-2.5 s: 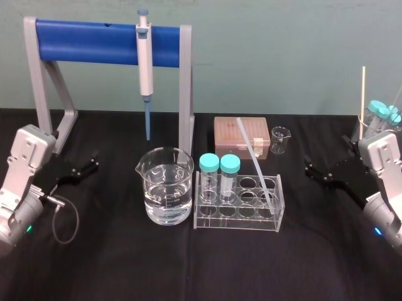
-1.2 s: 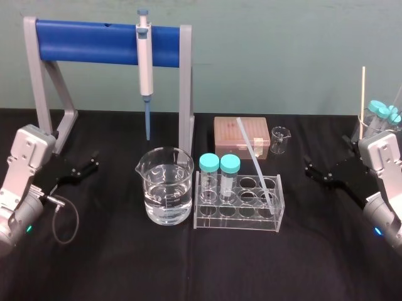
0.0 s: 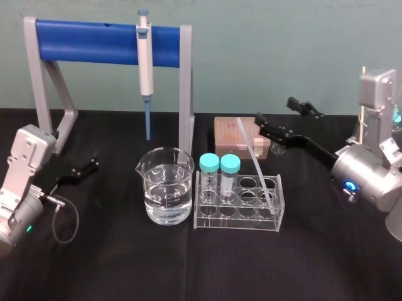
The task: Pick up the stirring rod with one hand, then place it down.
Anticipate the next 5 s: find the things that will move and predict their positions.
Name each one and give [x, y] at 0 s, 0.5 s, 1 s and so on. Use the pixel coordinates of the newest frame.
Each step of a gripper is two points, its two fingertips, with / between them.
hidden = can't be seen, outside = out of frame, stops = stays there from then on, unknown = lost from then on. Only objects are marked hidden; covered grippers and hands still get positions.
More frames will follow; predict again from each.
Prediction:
white stirring rod: [256, 166] [256, 166] [256, 166] [256, 166] [256, 166] [258, 165] [259, 163] [259, 156] [265, 136] [280, 97] [290, 88]
robot's right gripper: [255, 114]/[285, 101] [230, 125]/[258, 107] [226, 134]/[254, 115] [228, 141]/[255, 122] [228, 141]/[254, 123] [234, 136]/[249, 126] [242, 133]/[245, 131] [243, 129]/[246, 128] [249, 112]/[252, 110] [272, 57]/[275, 55] [283, 51]/[286, 50]

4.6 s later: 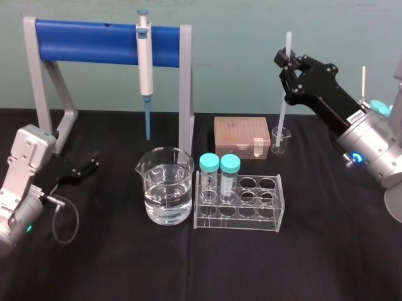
white stirring rod: [283, 89] [290, 89] [292, 91] [291, 92] [290, 92] [287, 93] [286, 94] [285, 95] [284, 98] [274, 121] [268, 135]
robot's right gripper: [276, 52]/[280, 50] [284, 52]/[287, 50] [285, 54]/[289, 53] [284, 55]/[287, 53] [282, 55]/[285, 53] [280, 56]/[283, 54] [278, 57]/[281, 55] [277, 59]/[280, 57] [276, 60]/[279, 59] [262, 88]/[265, 86] [256, 103]/[259, 101]

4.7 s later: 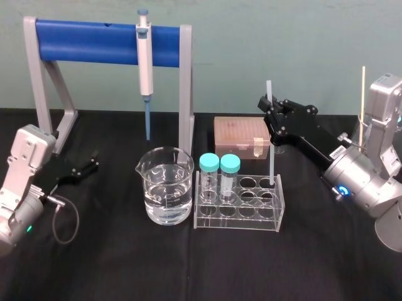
white stirring rod: [271, 132] [266, 137] [263, 145] [262, 154] [262, 159] [260, 161] [257, 164] stops
robot's right gripper: [259, 98]/[262, 97] [255, 101]/[258, 100] [252, 113]/[255, 111] [250, 122]/[253, 121] [250, 128]/[253, 127] [247, 128]/[254, 124] [239, 131]/[259, 120] [245, 120]/[275, 107] [293, 116]/[328, 110] [295, 121]/[329, 115] [294, 120]/[329, 114]

